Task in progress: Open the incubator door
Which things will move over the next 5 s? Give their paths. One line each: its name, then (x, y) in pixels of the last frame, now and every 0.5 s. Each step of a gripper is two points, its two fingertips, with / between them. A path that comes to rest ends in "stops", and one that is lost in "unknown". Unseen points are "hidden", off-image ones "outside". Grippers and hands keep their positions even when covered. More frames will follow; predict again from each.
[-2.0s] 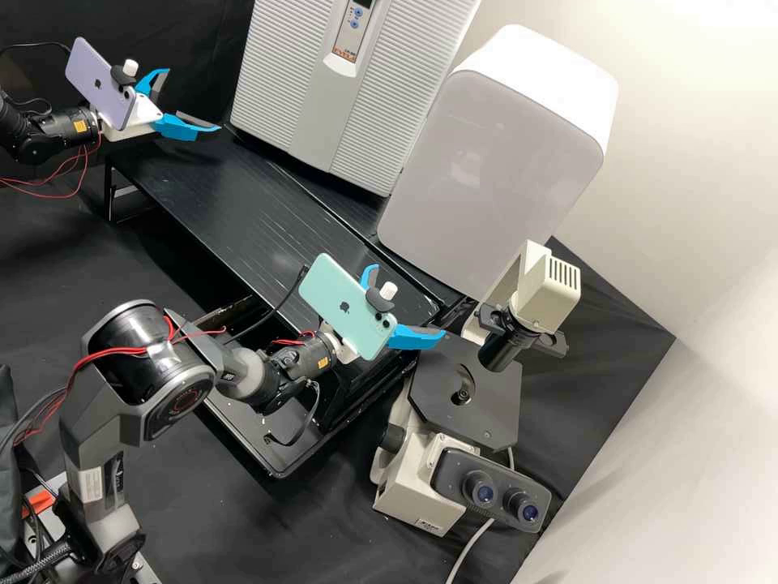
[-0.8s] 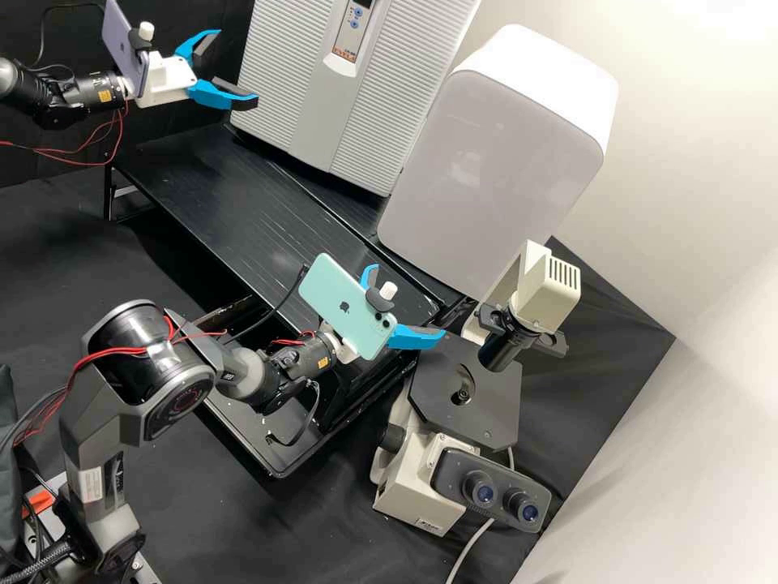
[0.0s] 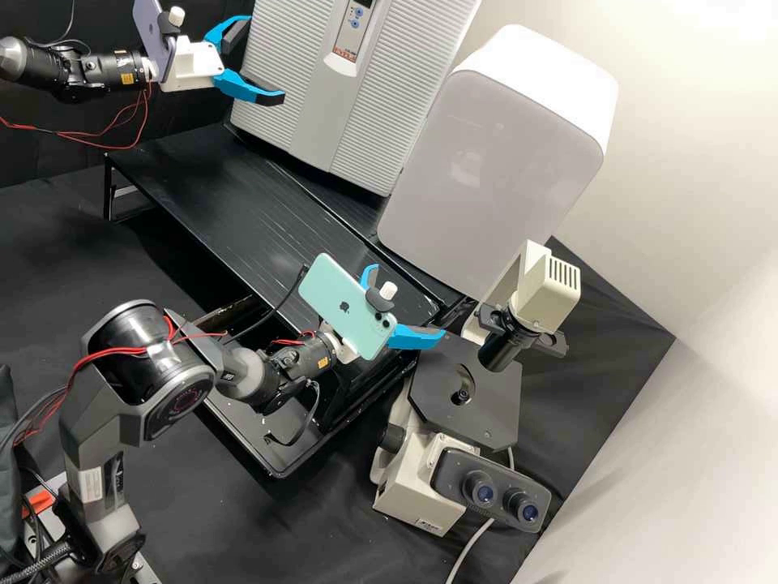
left gripper: (254, 17)/(286, 96) (241, 0)/(278, 73) (239, 0)/(278, 66) (248, 0)/(284, 70) (255, 4)/(287, 82) (257, 10)/(288, 86) (259, 17)/(288, 88) (262, 22)/(289, 86) (265, 24)/(289, 82) (259, 22)/(286, 82) (240, 15)/(276, 81)

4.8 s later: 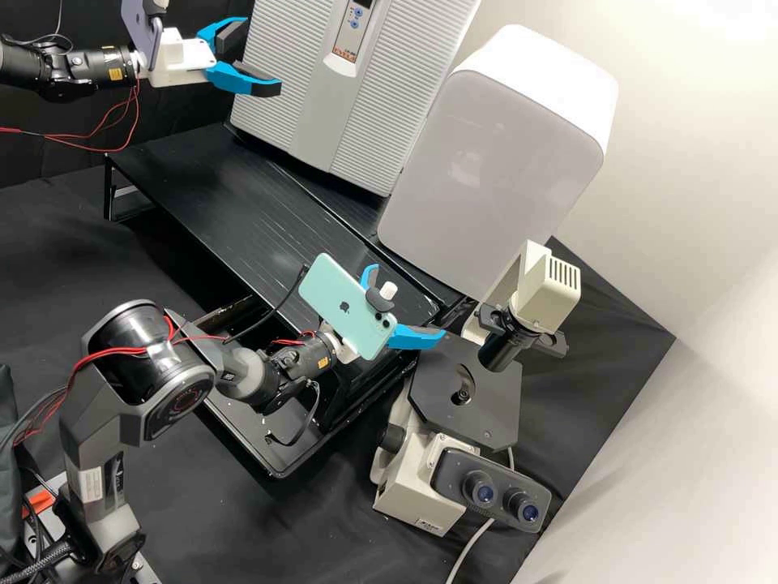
left gripper: (249, 18)/(282, 85) (227, 11)/(267, 74) (220, 6)/(263, 69) (231, 8)/(271, 72) (242, 9)/(279, 74) (253, 11)/(287, 77) (251, 11)/(286, 77) (249, 7)/(285, 73) (246, 2)/(285, 68) stops

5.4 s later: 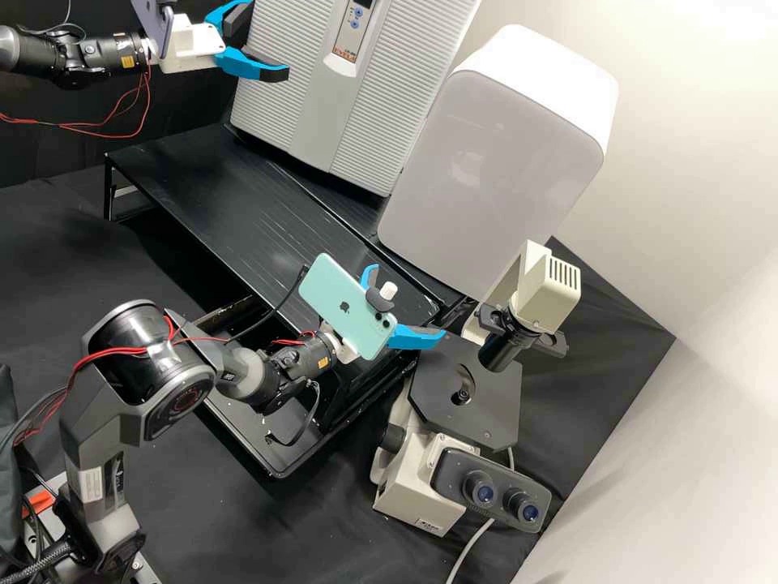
left gripper: (254, 0)/(289, 71) (254, 0)/(289, 63) (253, 0)/(288, 50) (252, 1)/(283, 40) (251, 2)/(277, 33) (250, 3)/(271, 26) (248, 6)/(263, 22) (243, 13)/(251, 24) (237, 23)/(241, 30) (232, 50)/(234, 56) (223, 83)/(224, 88)

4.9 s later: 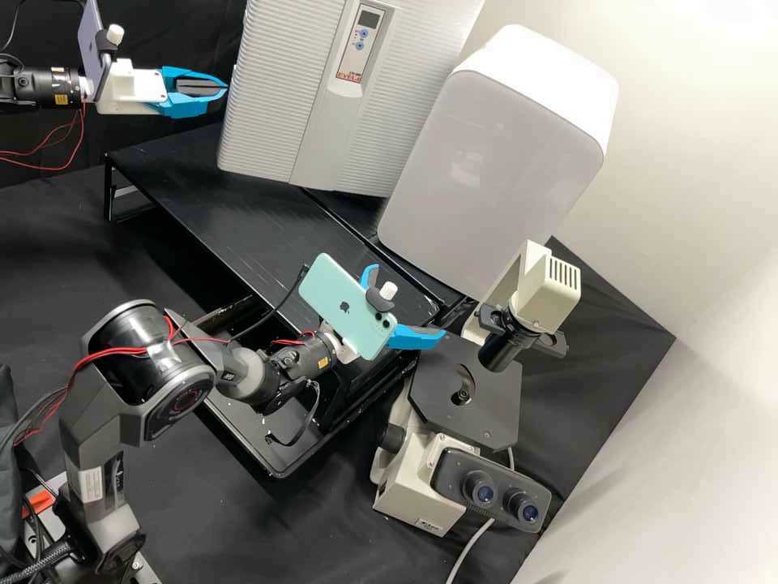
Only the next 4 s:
ribbed white incubator door: (342, 86) (342, 86) (342, 86) (340, 82) (340, 82) (341, 85) (349, 93) (373, 119) (390, 140)
left gripper: (226, 85)/(227, 90) (212, 74)/(213, 79) (229, 84)/(230, 89) (233, 68)/(235, 74) (233, 69)/(234, 75) (232, 76)/(233, 82) (236, 108)/(237, 114) (249, 146)/(250, 153) (249, 136)/(250, 142)

